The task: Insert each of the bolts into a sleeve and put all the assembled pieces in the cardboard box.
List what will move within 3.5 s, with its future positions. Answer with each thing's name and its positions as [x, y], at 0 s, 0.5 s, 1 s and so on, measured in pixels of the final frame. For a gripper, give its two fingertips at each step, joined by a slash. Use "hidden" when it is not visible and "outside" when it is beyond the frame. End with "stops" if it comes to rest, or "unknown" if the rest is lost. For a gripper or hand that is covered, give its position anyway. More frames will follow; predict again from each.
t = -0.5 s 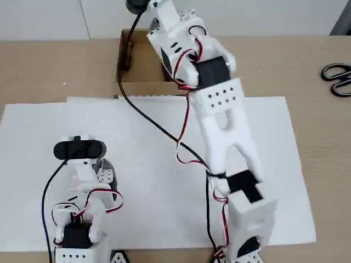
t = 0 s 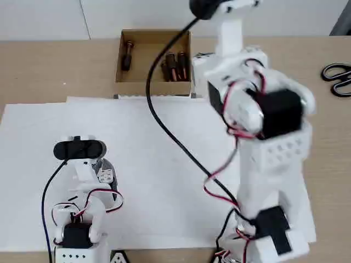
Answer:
right gripper: [197, 57]/[214, 55] [211, 95]/[224, 94] [224, 133]/[234, 133] [231, 158]/[239, 158] stops

